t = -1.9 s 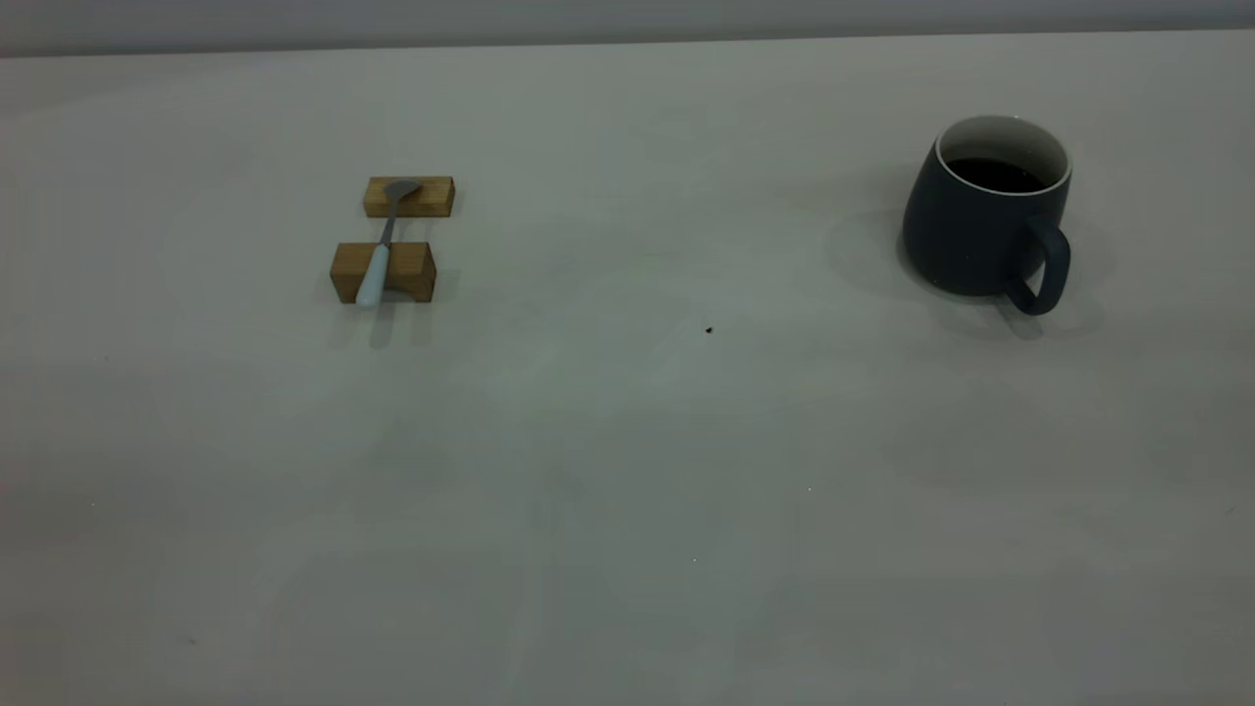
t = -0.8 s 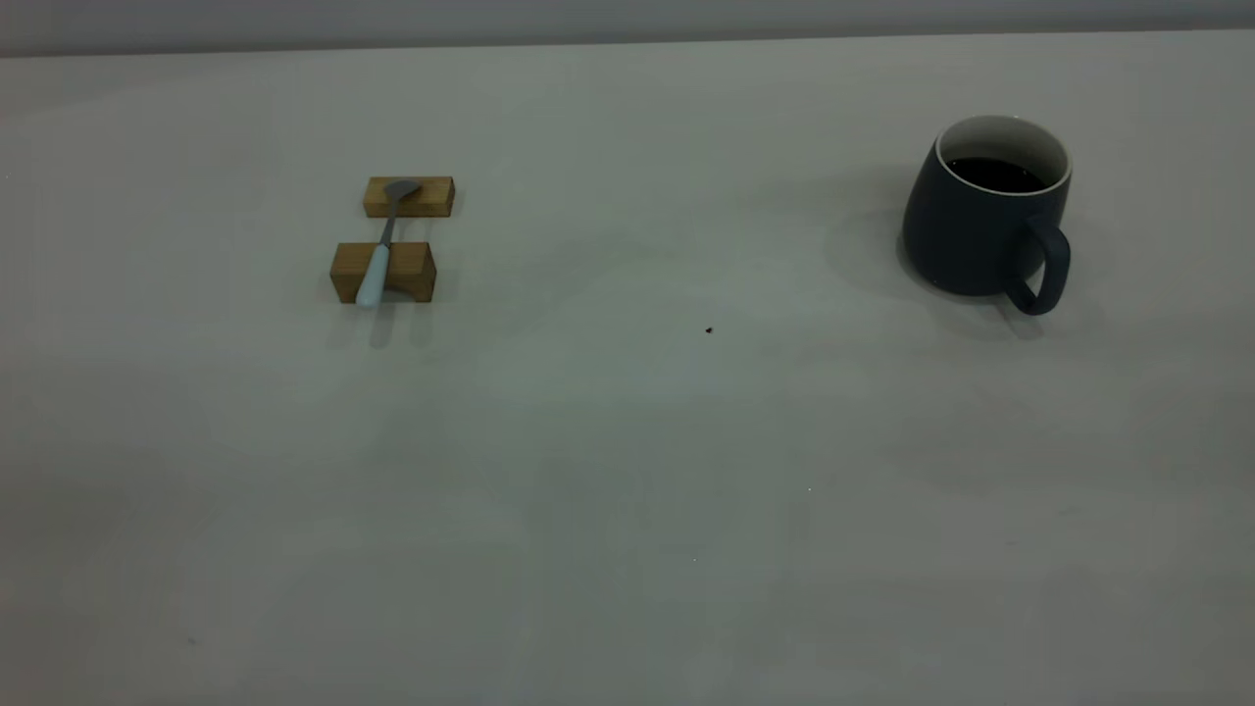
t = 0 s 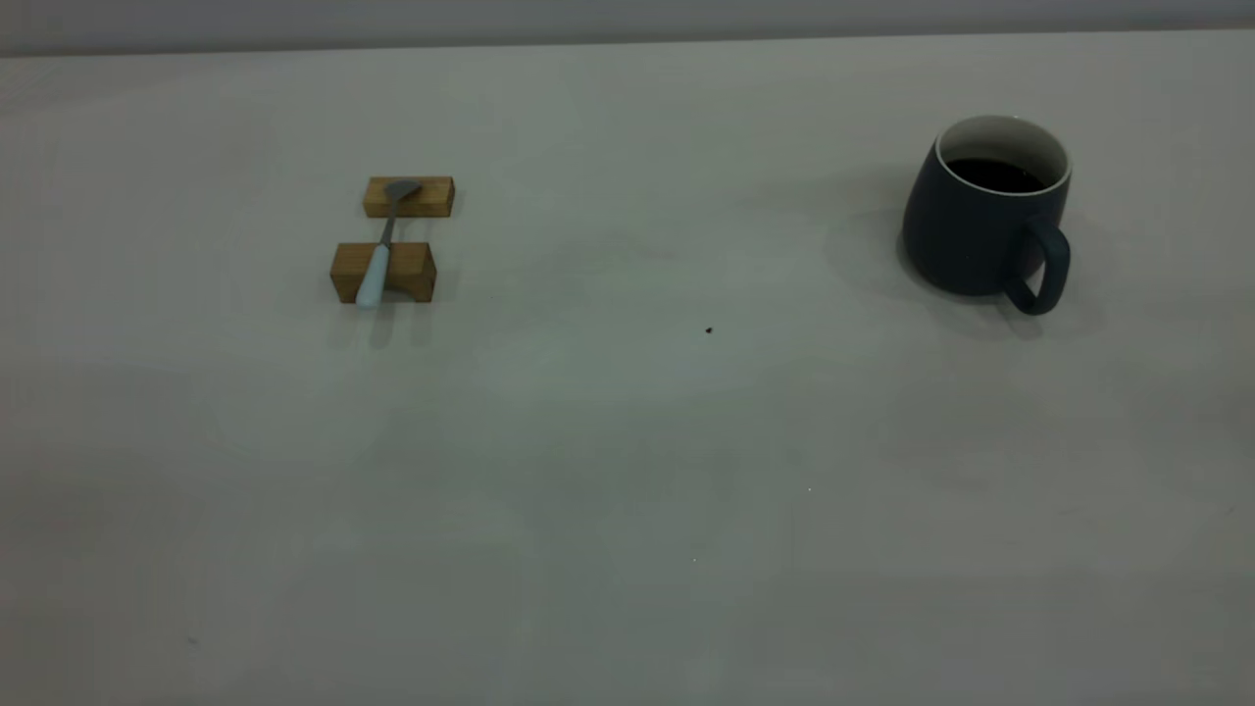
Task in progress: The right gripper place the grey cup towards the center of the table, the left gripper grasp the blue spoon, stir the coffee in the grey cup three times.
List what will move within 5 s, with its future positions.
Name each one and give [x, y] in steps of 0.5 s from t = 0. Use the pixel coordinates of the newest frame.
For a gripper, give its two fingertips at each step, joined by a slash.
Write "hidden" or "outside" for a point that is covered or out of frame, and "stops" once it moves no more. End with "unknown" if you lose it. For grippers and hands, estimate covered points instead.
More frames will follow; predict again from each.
dark grey cup: [986, 210] [986, 210] [986, 210] [986, 210] [986, 210] [997, 202] [902, 200] [748, 205] [714, 226] [685, 244] [682, 245]
robot's right gripper: outside outside outside [1130, 257]/[1218, 244] [1034, 254]/[1106, 234] [1031, 267]/[1087, 248] [998, 240]/[1014, 231] [803, 242]/[816, 230] [741, 280]/[753, 266] [738, 284]/[756, 263] [765, 215]/[814, 157]

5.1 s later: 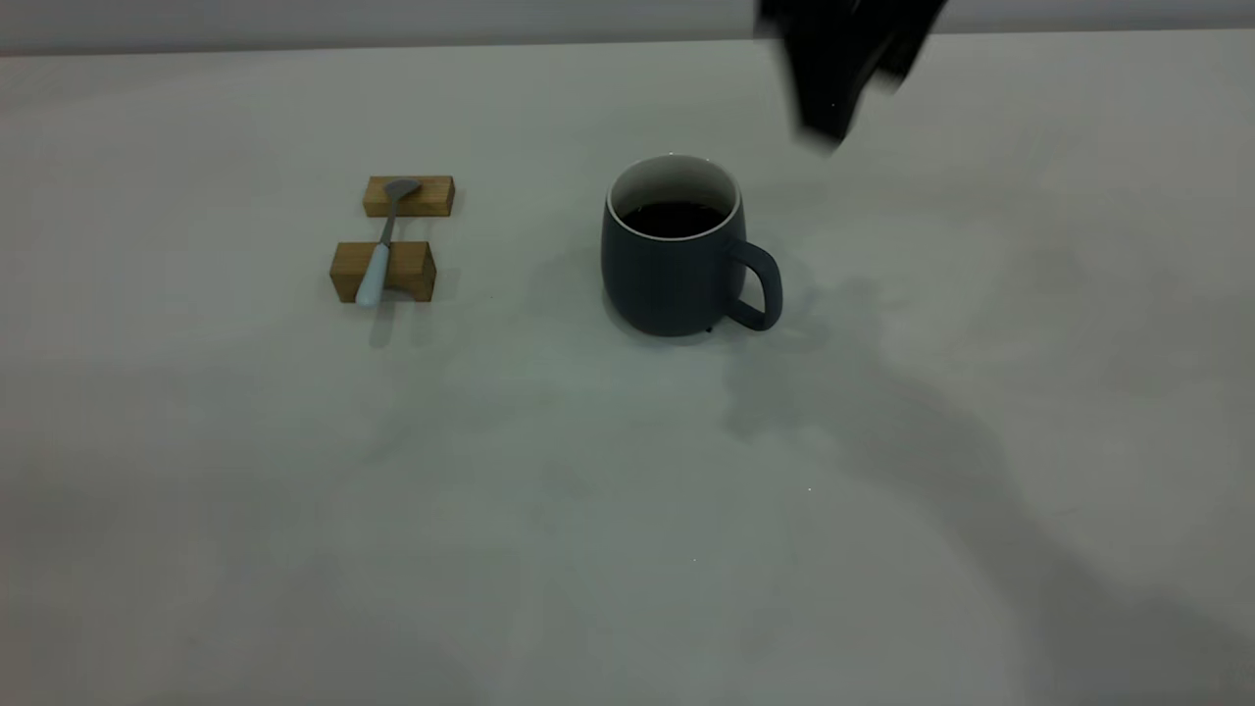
robot's left gripper: outside outside outside outside outside outside outside outside outside outside/[47, 64] [191, 241]/[298, 240]
robot's right gripper: [816, 136]/[875, 76] outside outside outside outside outside outside outside outside stops

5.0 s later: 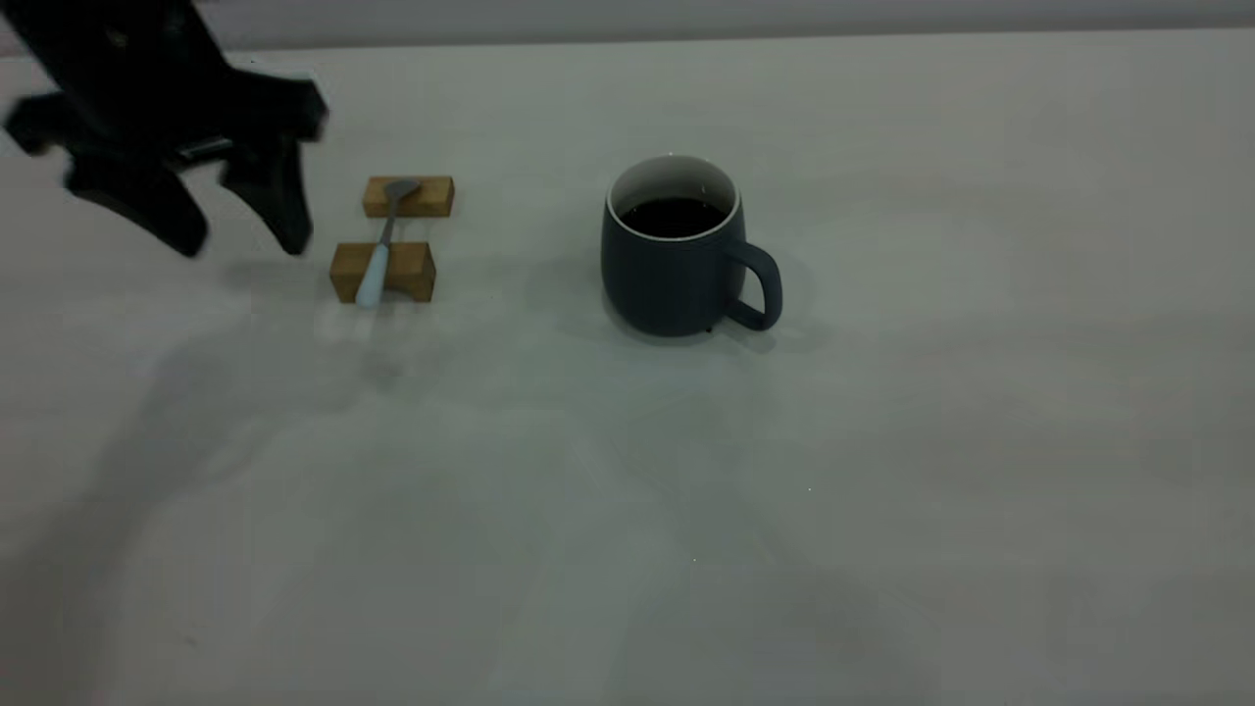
blue-handled spoon: [384, 245] [384, 245] [379, 199] [372, 142] [419, 71] [652, 27] [678, 116] [672, 191] [693, 200] [678, 204] [678, 204]
robot's left gripper: [191, 241]/[298, 240] [303, 286]/[397, 288] [346, 316]/[410, 317] [370, 255]/[393, 253] [459, 94]/[481, 79] outside [729, 35]/[734, 20] [717, 135]/[722, 117] [734, 133]/[738, 119] [716, 159]/[721, 145] [738, 124]/[742, 111]

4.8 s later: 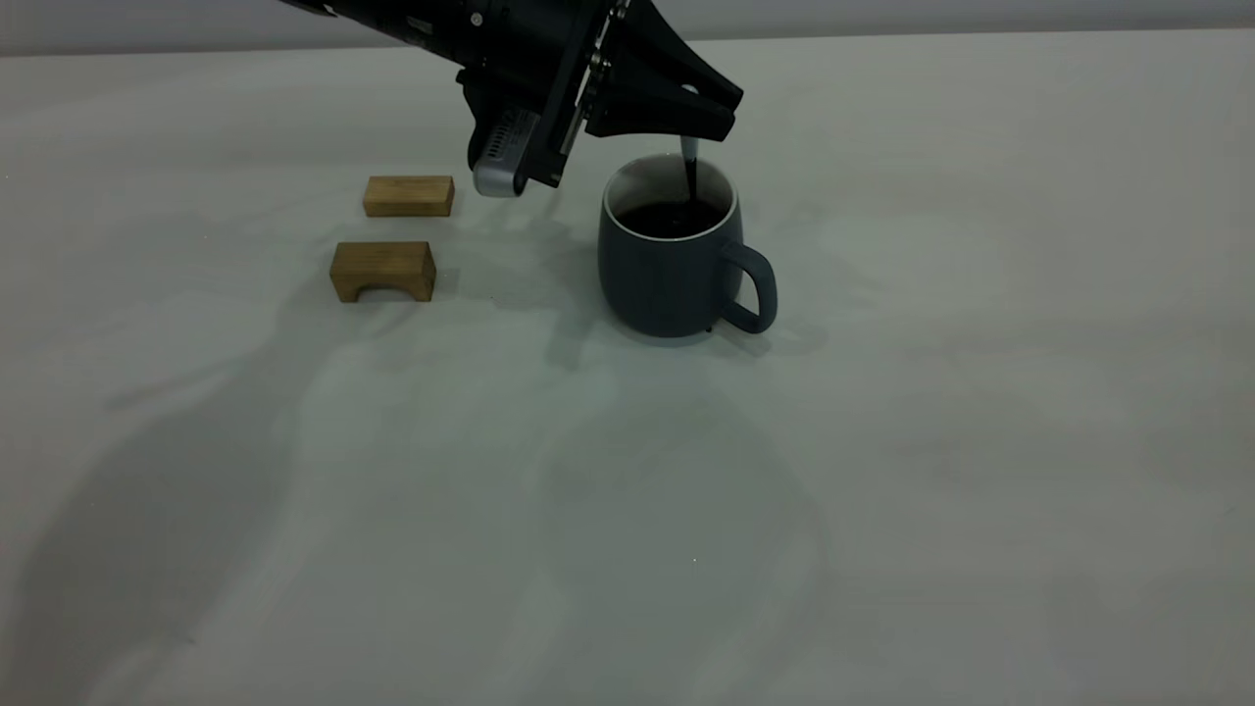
blue-handled spoon: [690, 186] [666, 222] [663, 183] [661, 194] [637, 214] [635, 203] [648, 189] [637, 192] stops
robot's left gripper: [732, 131]/[737, 115] [718, 166]/[721, 157] [688, 128]/[694, 115] [724, 138]/[728, 127] [670, 164]/[675, 155] [648, 173]/[659, 154] [493, 149]/[557, 94] outside outside outside outside

